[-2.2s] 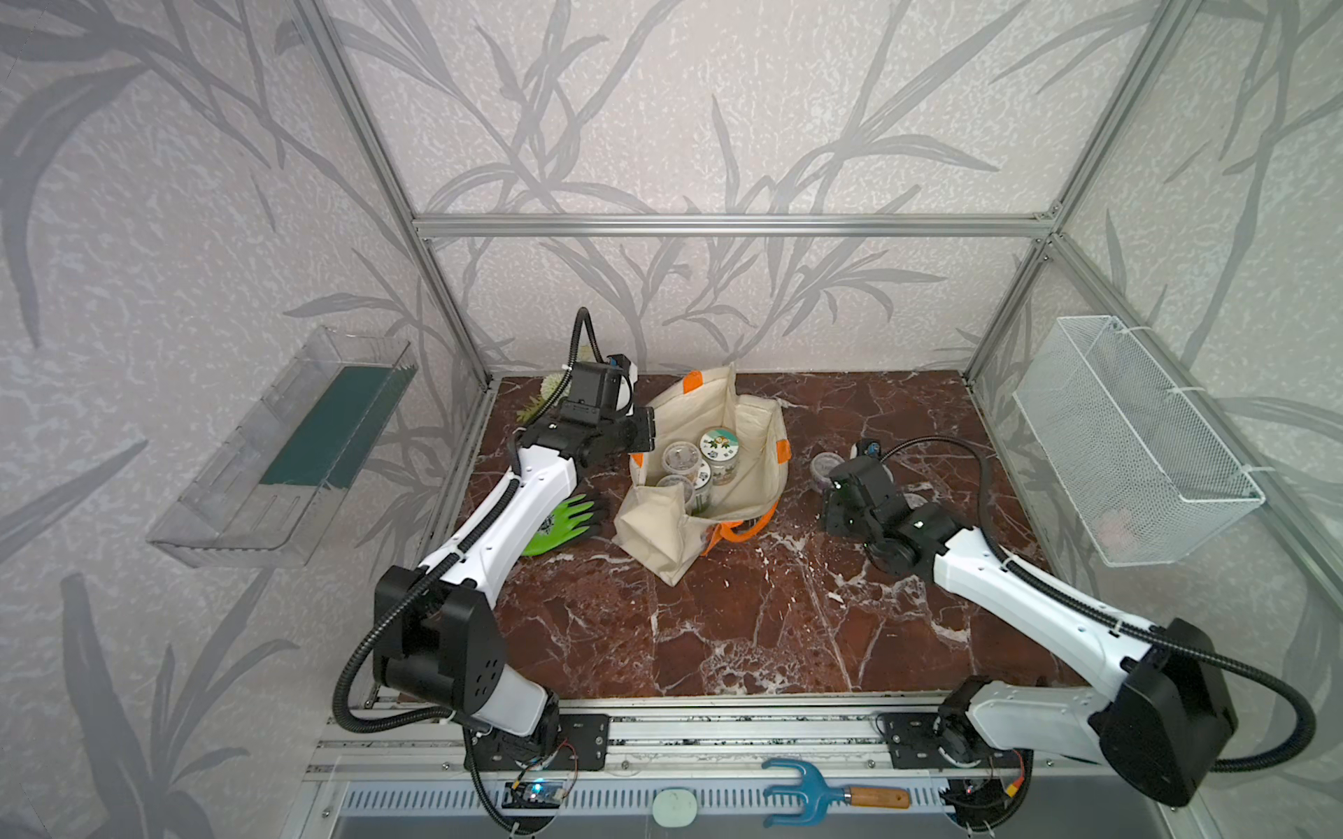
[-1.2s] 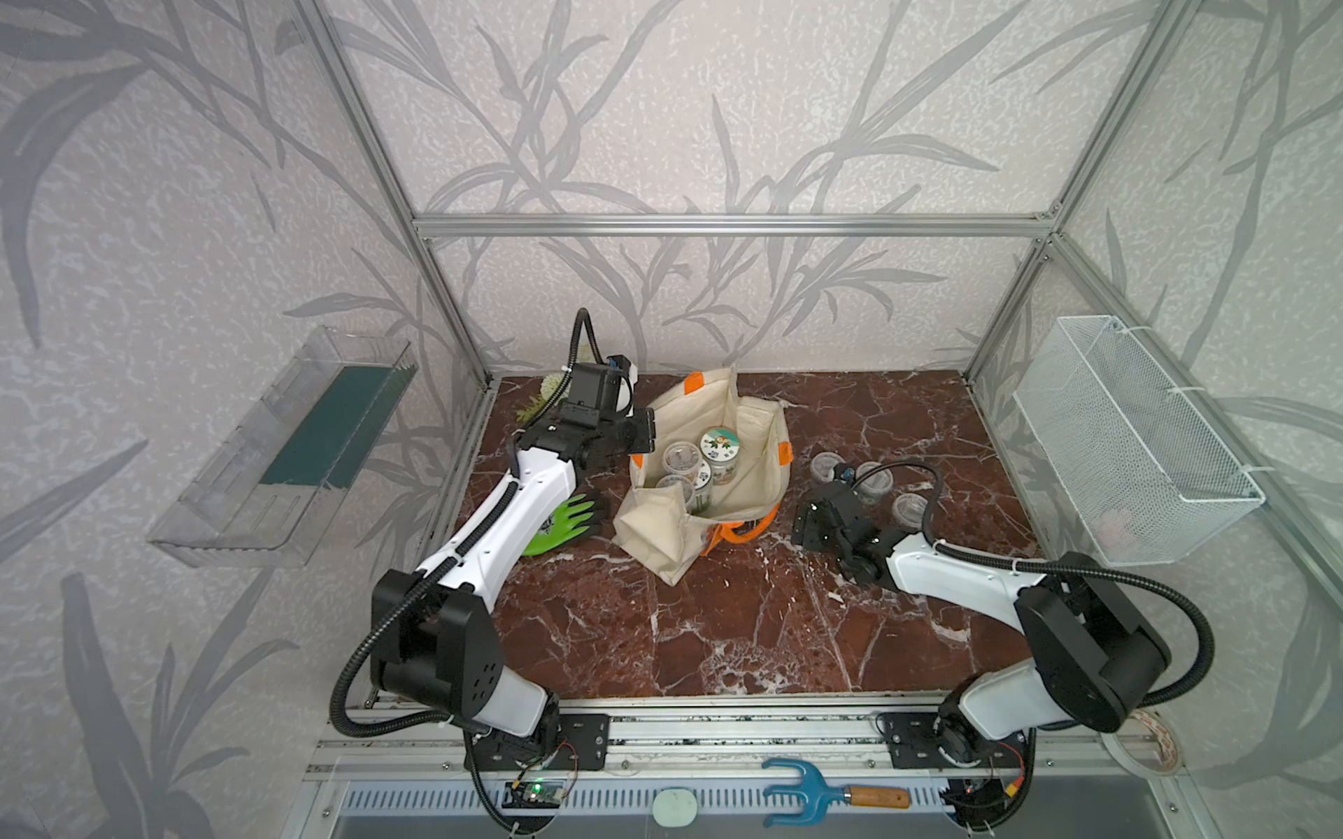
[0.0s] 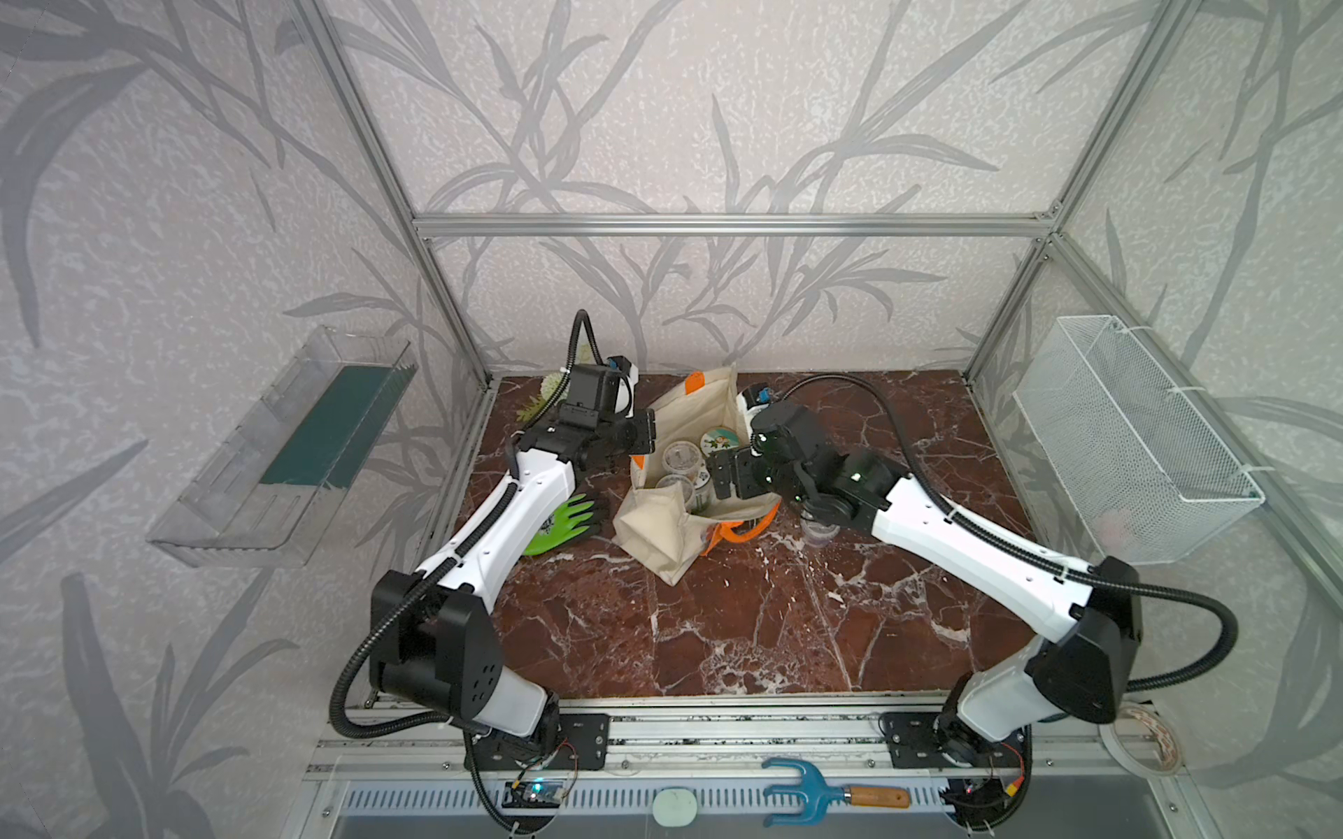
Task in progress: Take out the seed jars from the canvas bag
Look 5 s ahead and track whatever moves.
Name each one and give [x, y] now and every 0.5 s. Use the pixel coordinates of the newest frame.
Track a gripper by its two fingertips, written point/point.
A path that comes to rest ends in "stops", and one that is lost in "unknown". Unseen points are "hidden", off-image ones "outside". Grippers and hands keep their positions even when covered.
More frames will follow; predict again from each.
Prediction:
small clear seed jar: [680, 459] [680, 459] [680, 459] [680, 459] [680, 459] [680, 459] [680, 459] [720, 430] [839, 455] [855, 489] [865, 517]
robot's right gripper: [709, 463]/[763, 450] [665, 473]/[715, 459] [666, 469]/[716, 456] [671, 462]/[722, 451] [661, 470]/[711, 459] [660, 464]/[699, 457] [668, 461]/[702, 454] [703, 435]/[739, 430] [820, 458]/[858, 462] [864, 520]/[902, 531] [848, 517]/[883, 529]

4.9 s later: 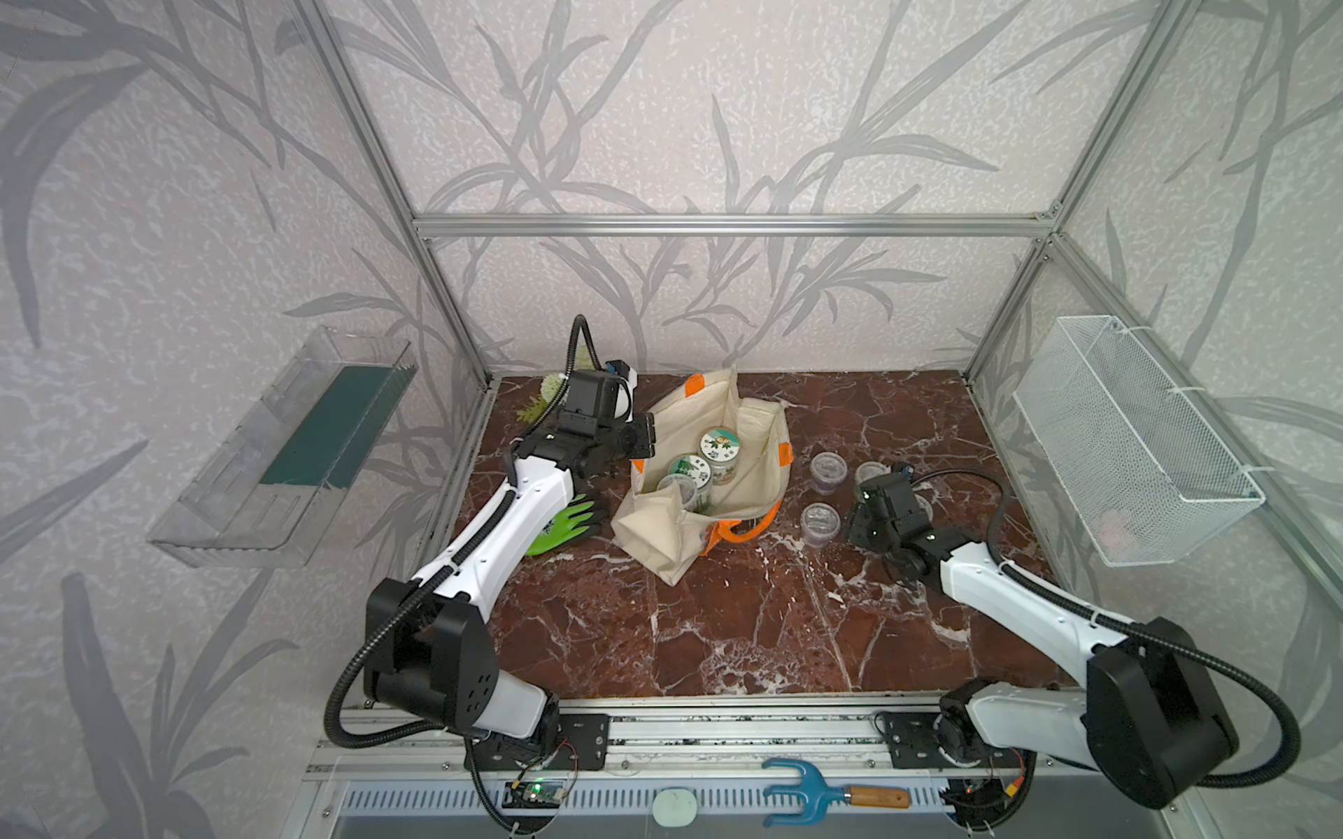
small clear seed jar: [676, 491] [676, 491] [676, 491] [676, 491] [676, 491] [669, 497] [669, 500] [669, 503] [674, 501] [713, 447] [808, 462]
robot's right gripper: [851, 518]/[886, 529] [843, 514]/[879, 528] [856, 490]/[905, 513] [790, 455]/[845, 458] [690, 467]/[742, 451] [659, 518]/[708, 491] [656, 507]/[704, 483] [648, 518]/[693, 495] [656, 509]/[687, 494] [689, 459]/[723, 449] [774, 462]/[812, 456]

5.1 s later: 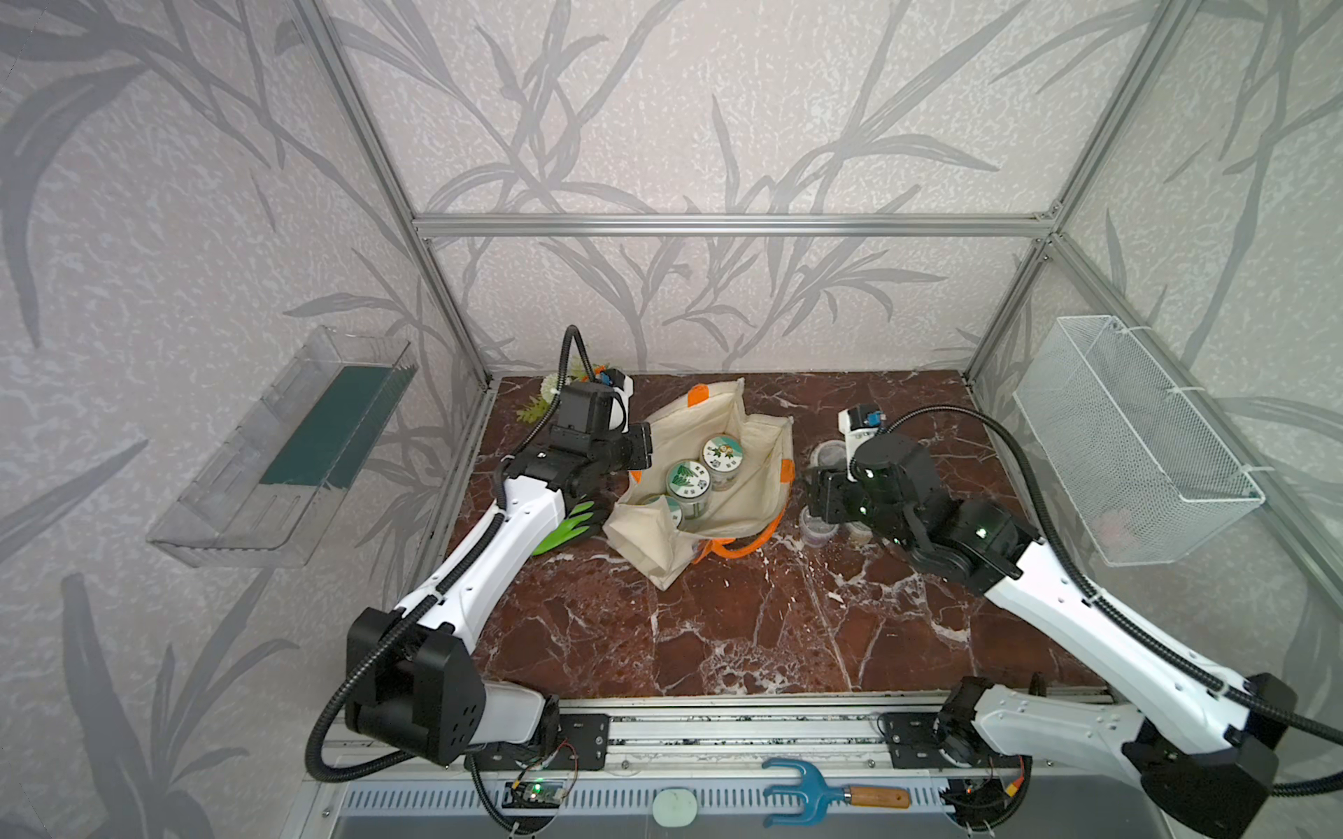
small clear seed jar: [827, 466] hidden [858, 564] stops
robot's right gripper: [799, 475]/[839, 471] [860, 561]/[900, 567] [846, 566]/[884, 575] [828, 562]/[868, 573] [841, 534]/[894, 553] [763, 473]/[820, 472] [681, 496]/[733, 488] [694, 492]/[744, 495] [691, 492]/[739, 503] [680, 484]/[727, 498] [680, 481]/[710, 487]

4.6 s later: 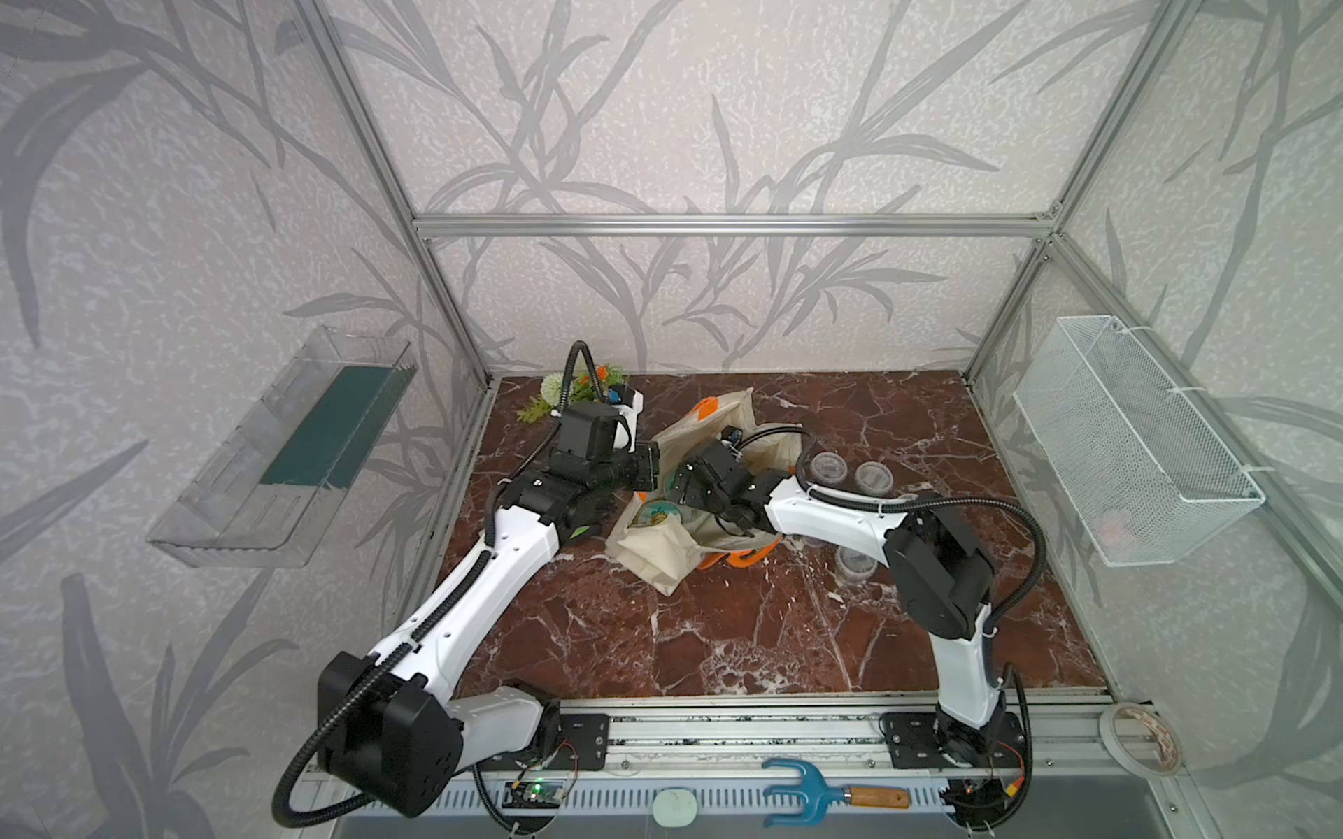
robot's left gripper: [658, 454]/[659, 454] [652, 454]/[653, 454] [649, 451]/[650, 451] [657, 452]/[658, 452] [668, 458]/[669, 458] [668, 460]/[669, 461] [664, 459]/[665, 460] [651, 450]/[652, 450] [662, 432]/[663, 433] [668, 424]/[669, 425] [673, 432]/[675, 433]
robot's right gripper: [677, 481]/[722, 494] [682, 481]/[713, 487] [702, 457]/[734, 462] [701, 462]/[750, 469] [696, 472]/[744, 483] [688, 459]/[733, 473] [689, 455]/[718, 462] [697, 453]/[727, 458] [703, 463]/[735, 466] [656, 504]/[693, 500] [681, 497]/[729, 502]

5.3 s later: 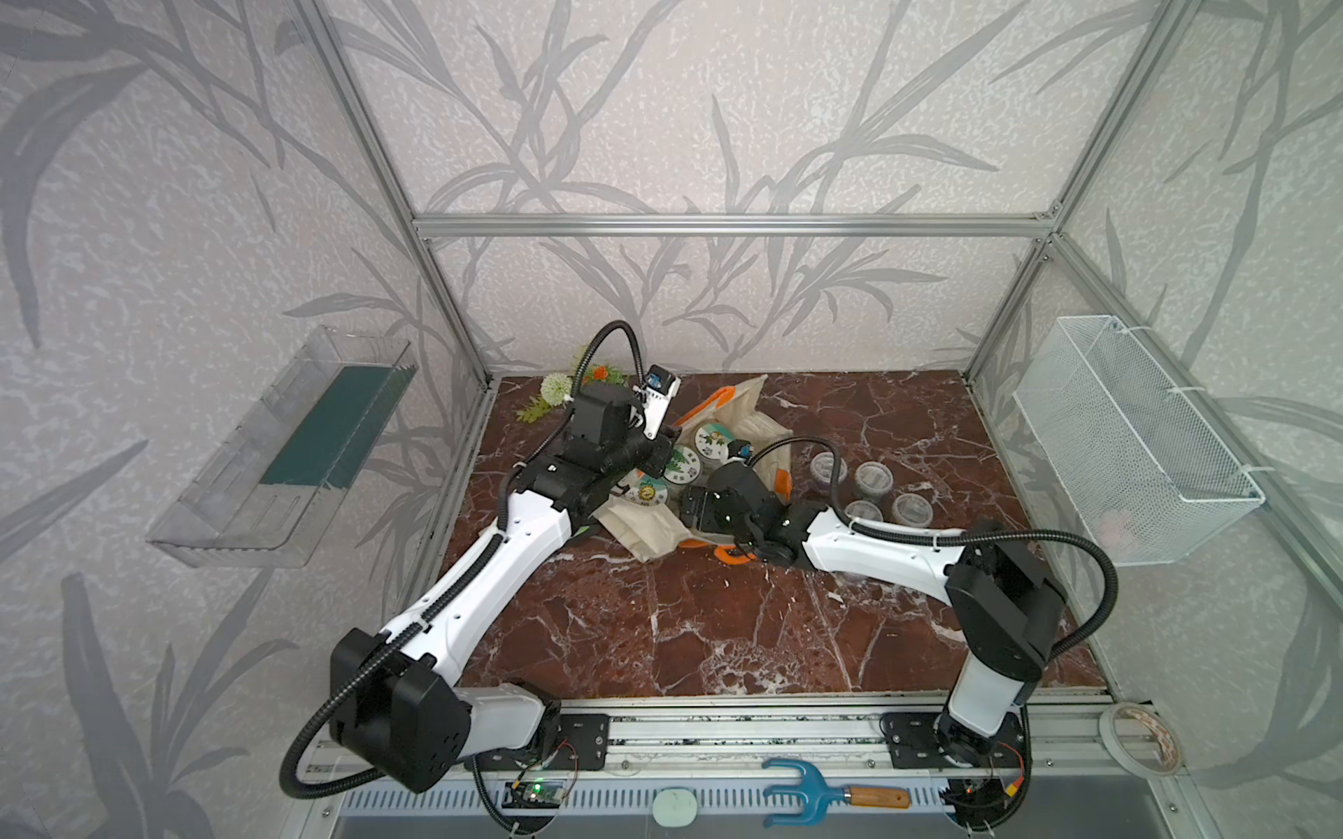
seed jar with teal label: [653, 489] [655, 480] [655, 480] [656, 484] [662, 493] [668, 500] [669, 504] stops
robot's left gripper: [661, 421]/[680, 432] [628, 406]/[675, 427] [642, 408]/[678, 426] [666, 425]/[667, 425] [678, 430]/[678, 431] [687, 436]/[688, 436] [687, 437]/[688, 438] [684, 442]/[685, 442] stops
robot's right gripper: [678, 499]/[726, 505] [674, 503]/[721, 508] [675, 503]/[721, 509] [687, 490]/[732, 500] [685, 462]/[730, 478] [692, 472]/[734, 494] [688, 474]/[729, 498] stops

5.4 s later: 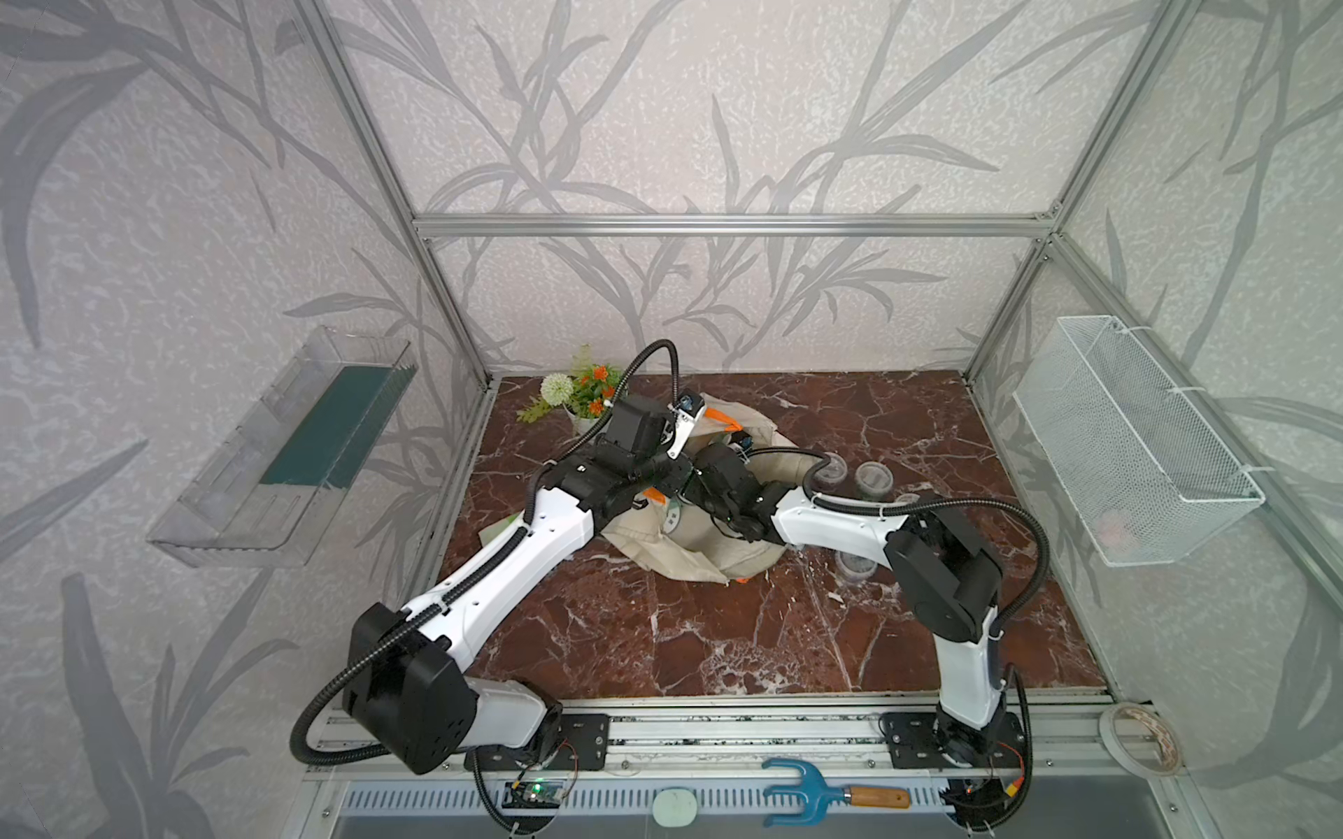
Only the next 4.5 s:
seed jar with green leaf label: hidden hidden [699, 487] [752, 489] [805, 540] [818, 589] stops
robot's left gripper: [683, 449]/[684, 449] [684, 450]/[684, 450] [681, 444]/[682, 445] [678, 436]/[679, 436] [669, 429]/[669, 429] [667, 428]/[668, 428] [667, 428]/[668, 428] [665, 429]/[666, 429] [668, 432]/[669, 433] [675, 437]/[675, 437]
robot's right gripper: [671, 470]/[710, 494] [670, 477]/[704, 495] [684, 486]/[720, 501] [732, 476]/[776, 485] [816, 552]/[870, 544] [807, 600]/[858, 587] [790, 597]/[838, 587] [791, 568]/[849, 562] [707, 502]/[760, 502] [706, 478]/[753, 491]

